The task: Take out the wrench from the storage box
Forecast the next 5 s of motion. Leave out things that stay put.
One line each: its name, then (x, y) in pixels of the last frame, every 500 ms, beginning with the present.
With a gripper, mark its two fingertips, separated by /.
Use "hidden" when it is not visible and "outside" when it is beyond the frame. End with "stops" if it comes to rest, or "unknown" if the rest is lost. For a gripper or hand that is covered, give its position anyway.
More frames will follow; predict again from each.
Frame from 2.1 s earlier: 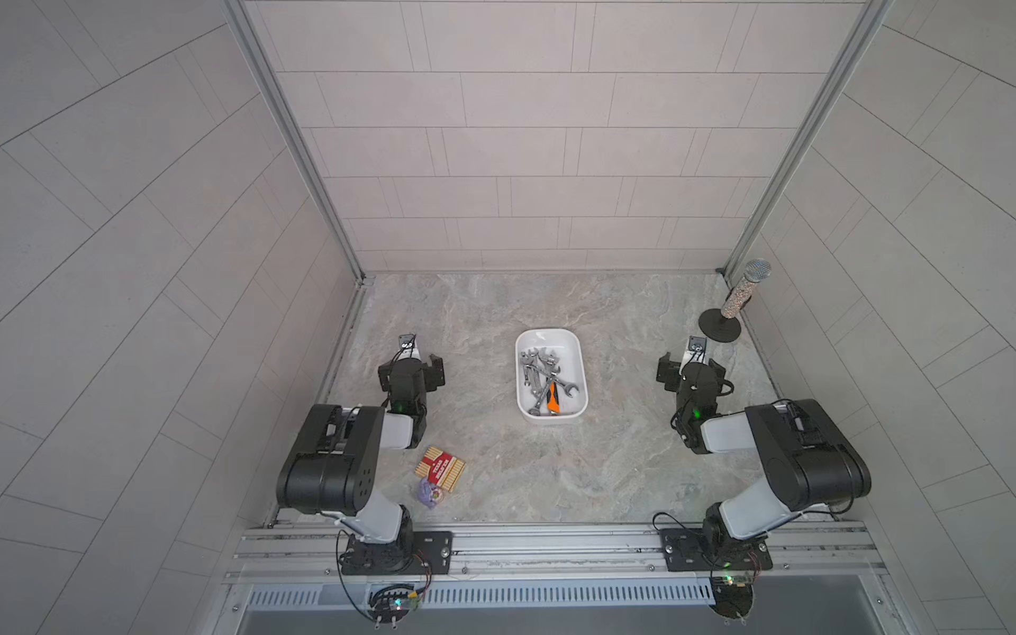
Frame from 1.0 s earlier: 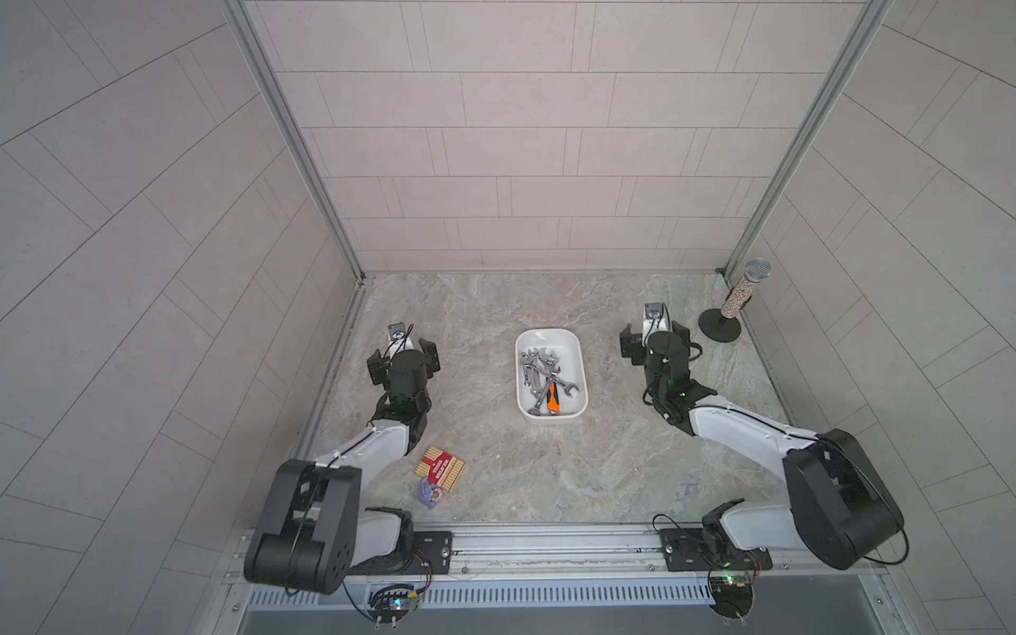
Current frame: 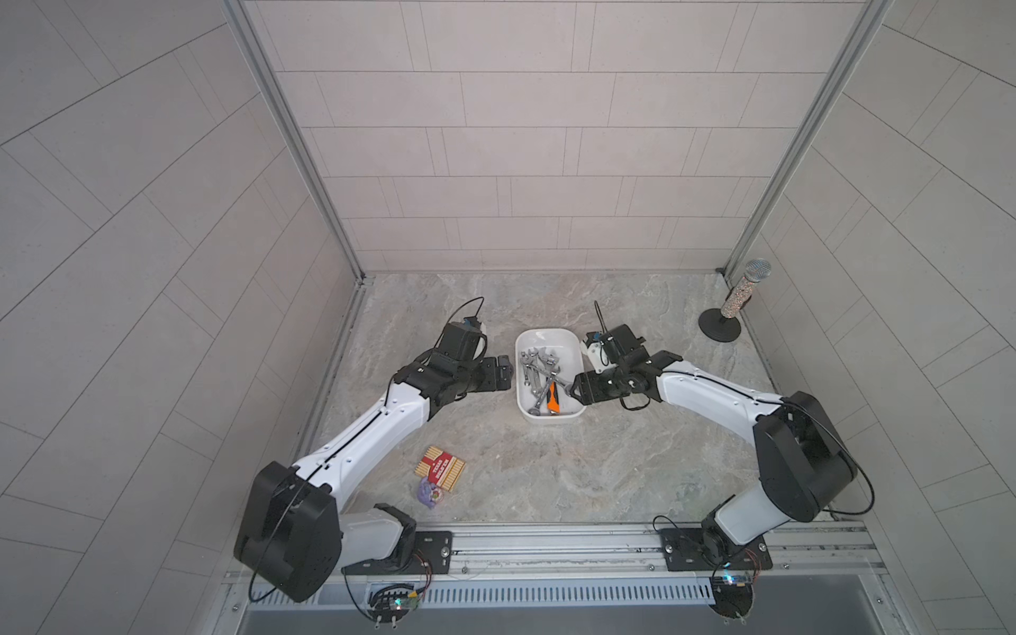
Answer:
medium silver wrench: (541, 389) (540, 388) (537, 387) (537, 387) (538, 386) (538, 386) (538, 386) (538, 386) (542, 386) (548, 380) (580, 393)
left gripper: (508, 359)/(510, 386) (518, 369)/(520, 392) (522, 373)/(524, 394) (524, 380)/(526, 399) (522, 390)/(525, 408) (502, 386)/(506, 402) stops
right gripper: (575, 400)/(571, 381) (570, 391)/(566, 376) (564, 383)/(561, 370) (559, 373)/(556, 361) (557, 370)/(552, 357) (540, 382)/(538, 371) (535, 381)/(541, 378) (535, 380)/(541, 378) (536, 378)/(541, 376) (538, 370)/(543, 368) (572, 386)/(578, 384)

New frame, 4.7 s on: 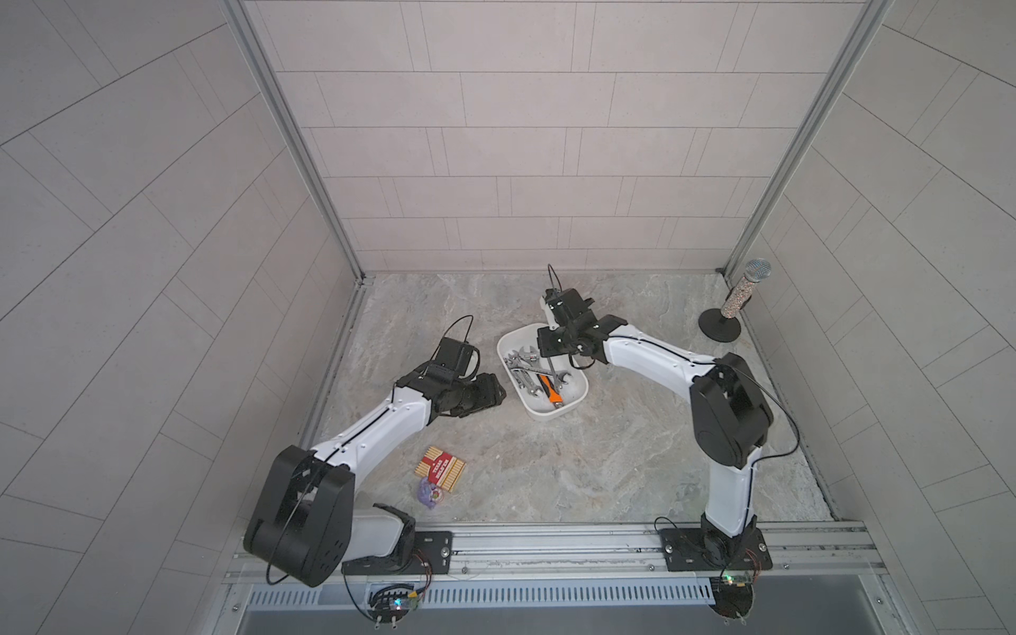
medium silver wrench: (552, 360) (598, 414) (633, 456) (620, 460) (607, 457) (594, 449) stops
left gripper: (500, 383)/(505, 400) (501, 380)/(505, 399) (502, 378)/(505, 398) (503, 374)/(505, 396) (504, 373)/(506, 395) (505, 373)/(508, 395) (505, 373)/(508, 395) (505, 373)/(508, 395) (505, 371)/(509, 392) (507, 362)/(512, 383) (512, 357)/(516, 376)
right gripper: (544, 354)/(551, 352) (591, 407)/(597, 405) (627, 449)/(632, 446) (615, 448)/(619, 445) (604, 444)/(606, 438) (593, 437)/(592, 427) (595, 457)/(592, 444) (598, 472)/(595, 458) (598, 444)/(593, 430) (577, 387)/(573, 374) (576, 377)/(572, 363)

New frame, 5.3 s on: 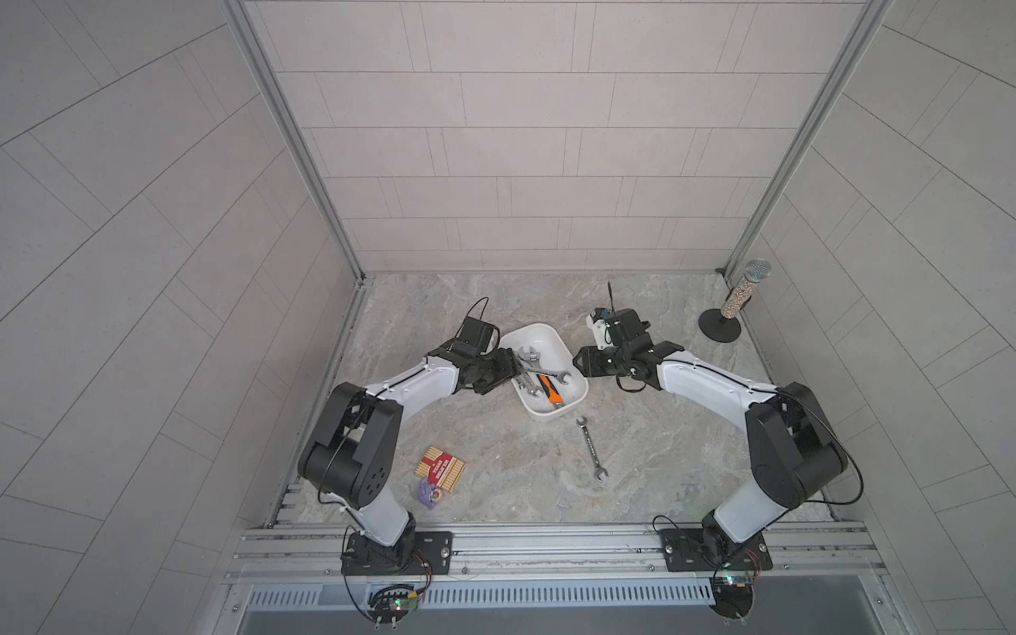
left gripper: (514, 354)/(519, 373) (514, 352)/(521, 371) (503, 352)/(510, 371) (500, 359)/(507, 377) (497, 365)/(504, 382) stops
right gripper: (579, 373)/(575, 359) (565, 386)/(560, 373) (567, 384)/(560, 371) (549, 382)/(552, 372) (532, 380)/(543, 373) (529, 379)/(541, 373) (529, 378)/(540, 371) (527, 376)/(538, 370) (525, 374)/(536, 368) stops

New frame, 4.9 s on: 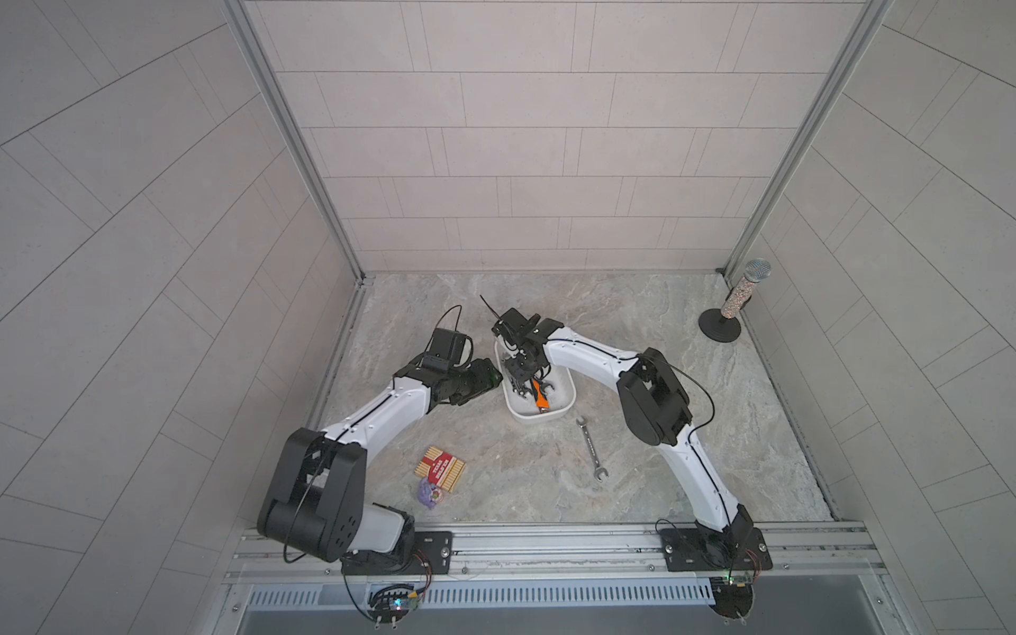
large grey wrench: (532, 367) (533, 364) (533, 364) (555, 360) (555, 365) (585, 373) (630, 436) (624, 437) stops
right gripper: (518, 378)/(530, 370) (522, 378)/(533, 371) (524, 377)/(533, 370) (549, 369)/(558, 364) (552, 370)/(560, 367) (581, 377)/(589, 374) (622, 437)/(630, 434) (617, 438)/(625, 435) (613, 437)/(621, 433) (580, 401)/(573, 387) (528, 393)/(542, 389)

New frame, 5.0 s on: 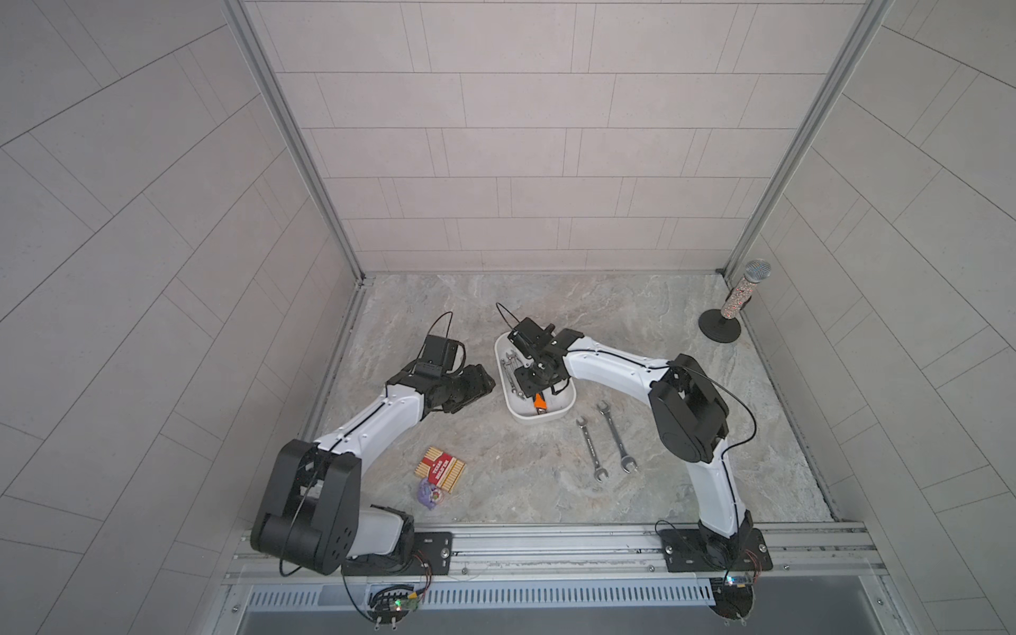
orange-handled adjustable wrench: (533, 379) (533, 379) (537, 379) (538, 379) (538, 368) (554, 348) (645, 395) (642, 417) (640, 430) stops
right gripper: (524, 392)/(540, 389) (522, 387)/(540, 383) (527, 386)/(538, 381) (530, 383)/(540, 378) (530, 368)/(540, 365) (546, 351)/(556, 348) (637, 394)/(646, 391) (634, 412)/(644, 409) (628, 422)/(642, 421) (625, 428)/(644, 427) (623, 432)/(643, 431)

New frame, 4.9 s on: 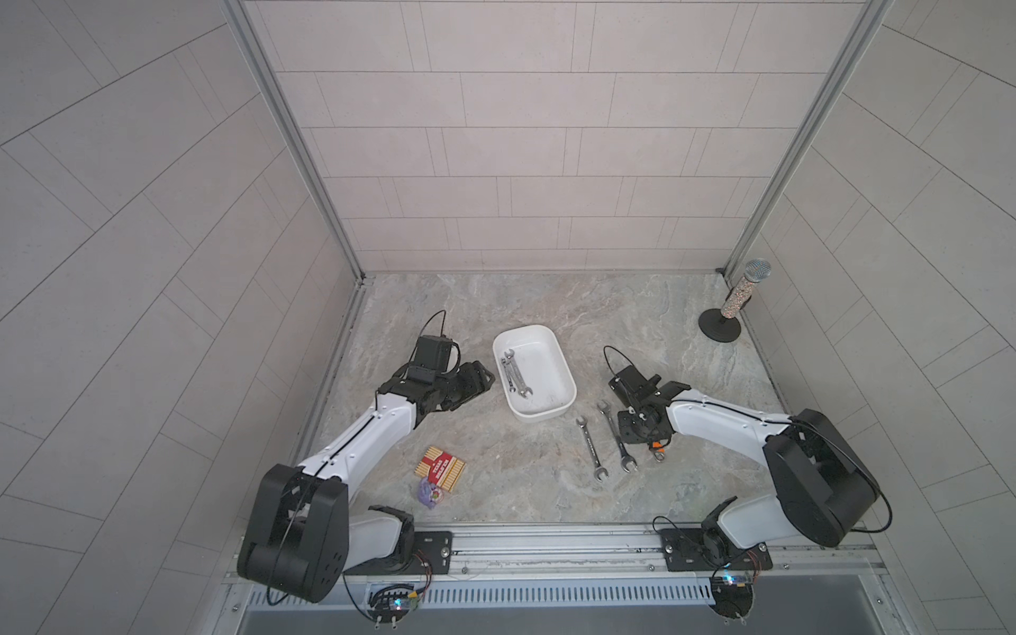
right gripper: (630, 440)/(651, 438) (594, 403)/(609, 401) (540, 384)/(555, 379) (520, 381)/(534, 377) (511, 387)/(526, 384) (511, 388)/(525, 384) (515, 384)/(529, 381) (521, 381)/(535, 378) (526, 379)/(539, 376) stops

